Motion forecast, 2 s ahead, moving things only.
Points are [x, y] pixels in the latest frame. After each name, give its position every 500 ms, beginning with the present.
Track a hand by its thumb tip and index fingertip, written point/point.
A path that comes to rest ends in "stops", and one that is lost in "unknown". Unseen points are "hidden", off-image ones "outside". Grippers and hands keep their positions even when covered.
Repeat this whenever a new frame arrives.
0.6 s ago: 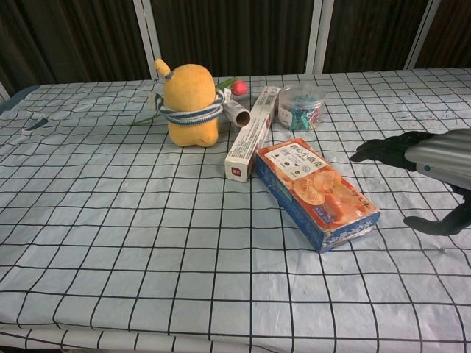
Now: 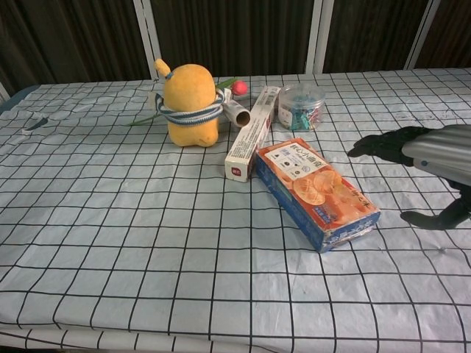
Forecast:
five-fingered robot hand: [402, 215]/[348, 154] [397, 219]/[344, 163] outside outside outside

